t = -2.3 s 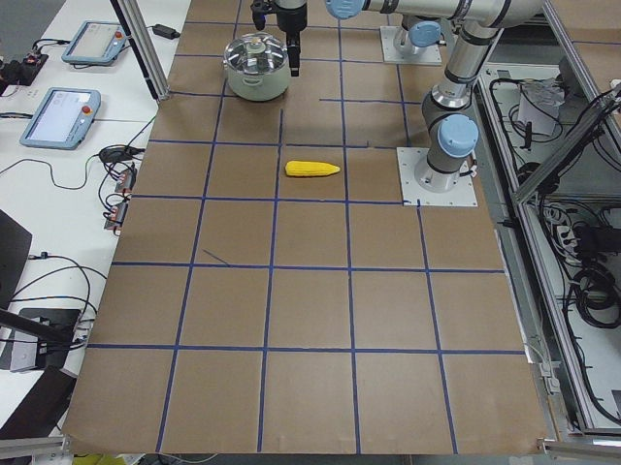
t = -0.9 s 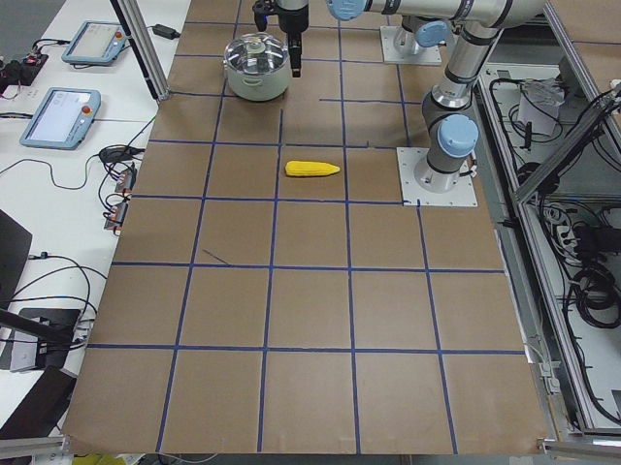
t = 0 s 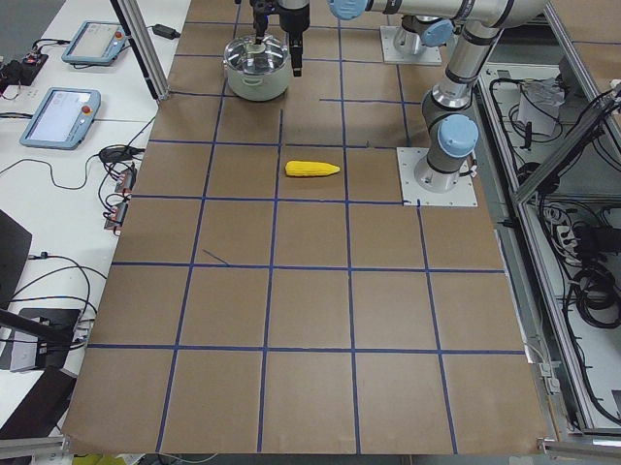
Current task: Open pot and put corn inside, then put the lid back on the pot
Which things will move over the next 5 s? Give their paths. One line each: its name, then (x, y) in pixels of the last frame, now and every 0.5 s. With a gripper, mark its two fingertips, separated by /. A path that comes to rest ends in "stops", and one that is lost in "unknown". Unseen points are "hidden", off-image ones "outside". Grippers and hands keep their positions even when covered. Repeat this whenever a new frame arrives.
glass pot lid: (256, 52) (256, 52) (256, 52) (256, 50) (256, 44) (256, 38) hidden hidden hidden hidden hidden
robot's left gripper: (298, 77)/(297, 57) (297, 77)/(297, 57) (297, 77)/(297, 57) (298, 77)/(297, 57) (298, 77)/(297, 57) (298, 77)/(297, 57) (301, 81)/(300, 60) (302, 119)/(304, 98) (300, 167)/(301, 146) (299, 180)/(301, 162) (299, 176)/(300, 166)
robot's right gripper: (260, 46)/(258, 32) (257, 51)/(255, 37) (254, 53)/(252, 39) (254, 53)/(253, 41) (254, 52)/(253, 44) (254, 34)/(253, 26) outside outside outside outside outside

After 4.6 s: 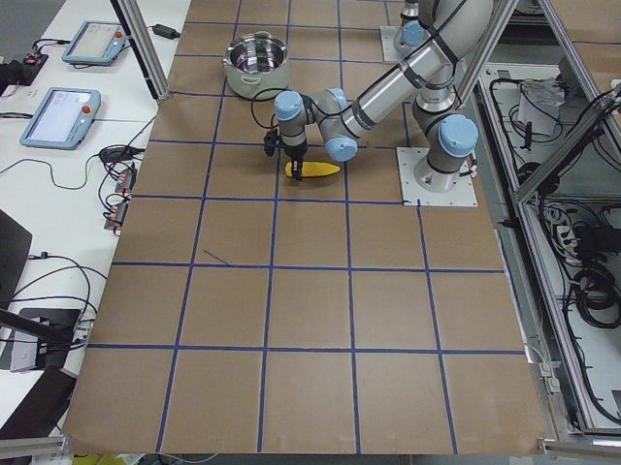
yellow corn cob: (311, 169) (306, 162) (283, 116) (259, 70) (250, 57) (245, 52) (248, 56) (252, 61) stops
robot's left gripper: (300, 179)/(301, 165) (297, 173)/(297, 165) (275, 133)/(276, 127) (248, 78)/(249, 72) (232, 54)/(232, 48) (234, 58)/(235, 52) (238, 62)/(241, 46) (234, 65)/(237, 49) (243, 86)/(248, 70) (283, 94)/(285, 75) (292, 83)/(293, 63)

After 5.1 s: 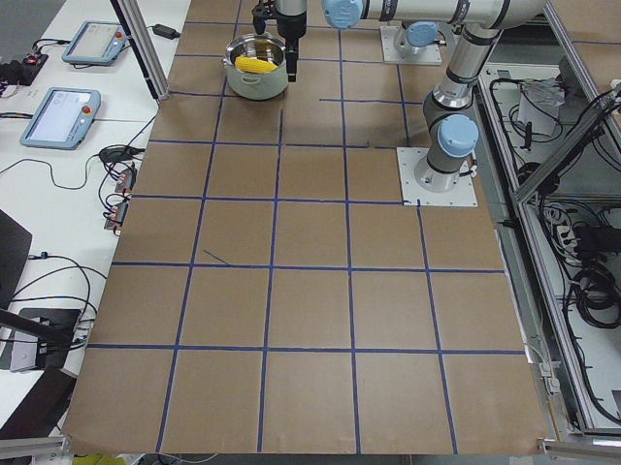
glass pot lid: hidden hidden hidden (259, 24) (254, 33) (250, 41) (248, 46) stops
robot's right gripper: outside outside outside (258, 23)/(258, 16) (252, 42)/(251, 35) (244, 43)/(244, 35) (246, 46)/(245, 38) stops

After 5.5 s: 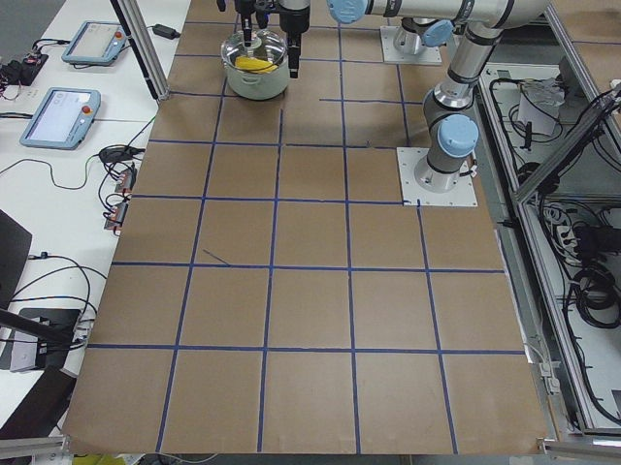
robot's right gripper: (250, 49)/(250, 41) (251, 49)/(250, 41) (251, 49)/(250, 41) (251, 49)/(251, 41) (252, 50)/(251, 42) (252, 50)/(251, 41) (253, 50)/(252, 41) (254, 50)/(253, 42) (253, 50)/(252, 36) (249, 26)/(248, 11) outside

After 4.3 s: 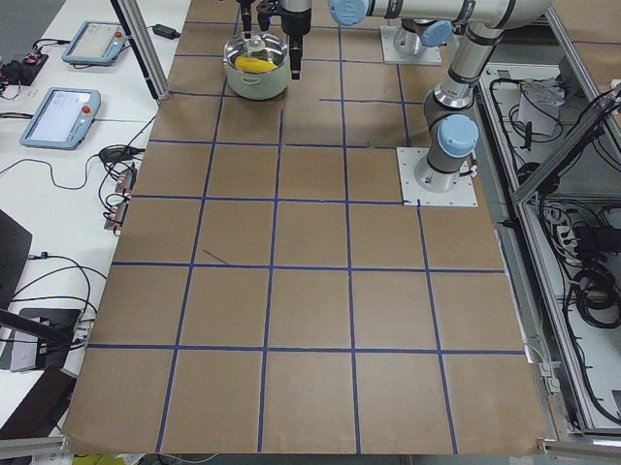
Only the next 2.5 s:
robot's right gripper: (250, 38)/(249, 23) (252, 5)/outside outside outside outside outside

